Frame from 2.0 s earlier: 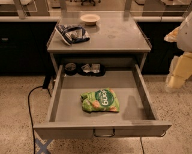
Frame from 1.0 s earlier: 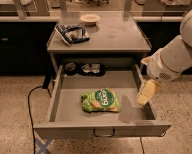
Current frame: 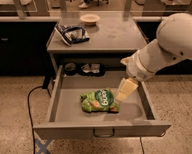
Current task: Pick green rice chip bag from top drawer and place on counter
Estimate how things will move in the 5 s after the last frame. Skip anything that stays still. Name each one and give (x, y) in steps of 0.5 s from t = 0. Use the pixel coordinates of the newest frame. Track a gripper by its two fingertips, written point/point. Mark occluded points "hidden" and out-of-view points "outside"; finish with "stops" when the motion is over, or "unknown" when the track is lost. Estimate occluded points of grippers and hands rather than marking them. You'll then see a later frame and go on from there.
robot gripper with yellow fingers: (117, 102)/(121, 61) (107, 102)/(112, 63) (97, 101)/(102, 64) (93, 107)/(96, 70) (89, 110)/(92, 75) (90, 109)/(93, 78) (92, 108)/(95, 78) (90, 110)/(94, 82) (89, 113)/(93, 87) (88, 114)/(91, 92) (87, 112)/(89, 95)

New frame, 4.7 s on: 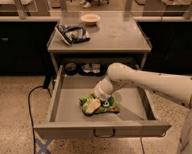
green rice chip bag: (100, 103) (98, 100) (94, 93) (90, 75) (90, 55) (91, 39) (91, 34) (94, 29) (100, 28) (105, 27) (108, 25)
robot gripper with yellow fingers: (88, 113)/(90, 94) (86, 108)/(88, 93) (83, 99)/(85, 85) (79, 81)/(81, 66) (79, 59)/(82, 43) (80, 43)/(83, 26) (80, 37)/(83, 19) (84, 33)/(87, 17) (90, 31)/(92, 17) (95, 30)/(97, 17) (97, 28)/(99, 16)

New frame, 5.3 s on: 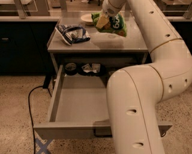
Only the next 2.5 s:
green rice chip bag: (110, 24) (115, 26) (117, 35) stops
robot gripper with yellow fingers: (98, 27)/(100, 16) (103, 30)/(105, 19) (105, 38)/(107, 27) (105, 38)/(107, 28) (105, 40)/(108, 26) (105, 41)/(109, 24)

